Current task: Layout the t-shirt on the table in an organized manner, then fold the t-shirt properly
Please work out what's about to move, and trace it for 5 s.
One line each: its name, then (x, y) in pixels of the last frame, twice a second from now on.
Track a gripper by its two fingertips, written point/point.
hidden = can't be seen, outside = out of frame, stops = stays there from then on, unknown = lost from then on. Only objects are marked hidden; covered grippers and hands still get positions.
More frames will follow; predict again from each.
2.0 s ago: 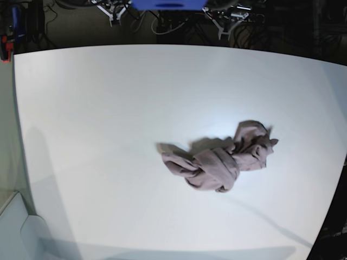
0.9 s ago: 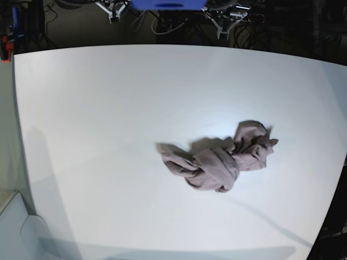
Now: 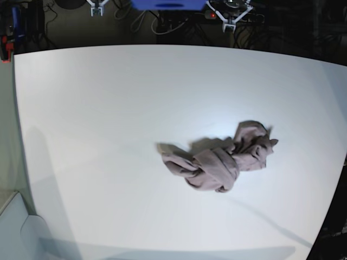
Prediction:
mauve t-shirt: (224, 160) (224, 160) (224, 160) (224, 160) (224, 160) (224, 160) (224, 160) (224, 160) (221, 161) (212, 159) (218, 138)
robot's left gripper: (222, 15)/(222, 15) (233, 20)/(233, 20) (227, 42)/(227, 41) (221, 68)/(221, 68) (220, 81)/(220, 81) (225, 122)/(200, 121) (251, 164)/(227, 169) (244, 170)/(222, 176) (233, 167)/(216, 172) (213, 178)/(210, 179) (218, 165)/(216, 166)
robot's right gripper: outside (87, 6)/(86, 6) (72, 38)/(72, 38) (72, 84)/(71, 84) (113, 124)/(113, 124) (119, 122)/(111, 123) (116, 117)/(108, 118) (115, 116)/(107, 117) (115, 115)/(107, 116) (114, 114)/(107, 115) (96, 121)/(89, 121)

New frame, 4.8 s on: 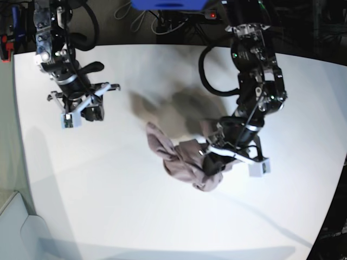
mauve t-shirt: (205, 154) (236, 114) (230, 112) (224, 110) (219, 108) (219, 108) (218, 106) (216, 105) (217, 105) (231, 109) (239, 112)
robot's left gripper: (211, 173)/(208, 174) (252, 124)/(251, 126) (268, 114)/(267, 117) (250, 120)/(248, 122) (230, 125)/(228, 126) (230, 117)/(228, 119) (225, 112)/(223, 113) (225, 112)/(223, 113) (225, 111)/(223, 112) (226, 112)/(224, 113) (261, 125)/(260, 126)
robot's right gripper: (103, 119)/(96, 119) (97, 121)/(89, 121) (117, 119)/(109, 120) (167, 116)/(159, 120) (181, 117)/(166, 126) (200, 118)/(186, 128) (208, 106)/(195, 117) (203, 114)/(190, 126) (195, 113)/(183, 124) (179, 127)/(178, 127) (111, 179)/(110, 179)

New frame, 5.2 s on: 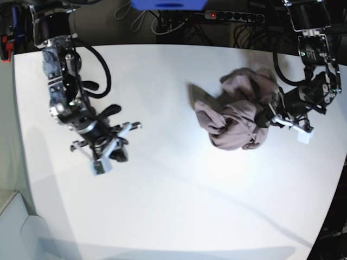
mauve t-shirt: (239, 112) (211, 100) (211, 99) (212, 99) (192, 117) (129, 170) (154, 147) (177, 122) (179, 121) (179, 120) (177, 118)
robot's left gripper: (261, 124)/(259, 125) (223, 103)/(220, 103) (222, 102)/(219, 101) (223, 102)/(220, 101) (221, 104)/(218, 104) (246, 106)/(245, 106) (234, 128)/(234, 128) (231, 139)/(224, 140) (207, 139)/(186, 138) (191, 140)/(172, 137) (188, 137)/(185, 136)
robot's right gripper: (125, 161)/(124, 161) (178, 142)/(172, 147) (189, 113)/(179, 125) (193, 102)/(185, 114) (171, 133)/(168, 135) (125, 168)/(122, 169) (146, 153)/(144, 154) (162, 124)/(160, 125) (163, 118)/(161, 120) (162, 115)/(160, 116) (157, 115)/(155, 117)

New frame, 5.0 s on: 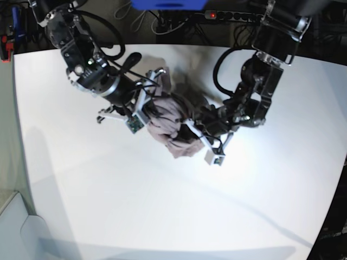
mauve t-shirt: (177, 118) (191, 127) (205, 136) (210, 139) (204, 134) (201, 131) (199, 132) (187, 140) (185, 137) (184, 135) (183, 135)
robot's left gripper: (188, 137)/(185, 136) (216, 147)/(213, 147) (240, 144)/(238, 144) (236, 133)/(234, 134) (226, 128)/(223, 128) (226, 128)/(223, 128) (226, 128)/(223, 128) (224, 125)/(222, 125) (229, 131)/(227, 131) (236, 125)/(234, 125) (236, 125)/(234, 125)
robot's right gripper: (157, 115)/(155, 117) (133, 138)/(130, 139) (106, 151)/(105, 152) (154, 144)/(150, 147) (196, 134)/(184, 147) (197, 126)/(187, 139) (183, 140)/(181, 142) (136, 183)/(134, 185) (95, 204)/(93, 205) (70, 160)/(70, 160) (127, 158)/(120, 161)

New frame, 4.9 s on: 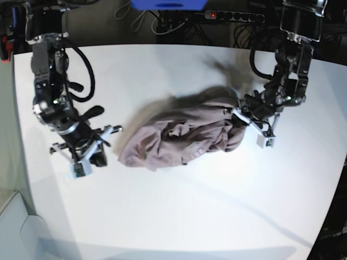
mauve t-shirt: (183, 135) (182, 135) (181, 137) (179, 139) (178, 141) (167, 142) (156, 143) (158, 136) (159, 136) (160, 135) (162, 135)
robot's left gripper: (236, 125)/(234, 125) (236, 124)/(233, 124) (235, 124)/(232, 124) (234, 124)/(232, 124) (234, 124)/(231, 124) (233, 124)/(230, 124) (230, 125)/(227, 125) (250, 138)/(247, 139) (249, 136)/(247, 137) (255, 135)/(236, 138) (248, 165)/(226, 170)
robot's right gripper: (108, 163)/(106, 164) (178, 145)/(162, 155) (196, 143)/(180, 154) (190, 142)/(178, 151) (167, 174)/(165, 175) (111, 200)/(109, 200) (66, 180)/(65, 179) (39, 151)/(39, 150) (79, 144)/(79, 144) (94, 132)/(89, 133) (94, 124)/(89, 124)

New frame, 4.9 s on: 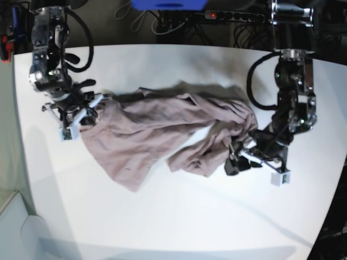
mauve t-shirt: (162, 135) (162, 135) (163, 135) (175, 134) (186, 132) (196, 132) stops
robot's left gripper: (252, 165)/(230, 170) (222, 169)/(199, 170) (225, 163)/(224, 163) (315, 169)/(314, 169) (313, 122)/(305, 129) (321, 120)/(309, 130) (306, 142)/(296, 154) (308, 153)/(299, 165) (309, 149)/(301, 161) (301, 151)/(299, 152) (286, 148)/(286, 148)
robot's right gripper: (95, 124)/(89, 124) (96, 122)/(90, 123) (96, 120)/(90, 121) (96, 120)/(90, 121) (97, 121)/(91, 122) (101, 118)/(86, 120) (102, 111)/(87, 113) (98, 108)/(84, 110) stops

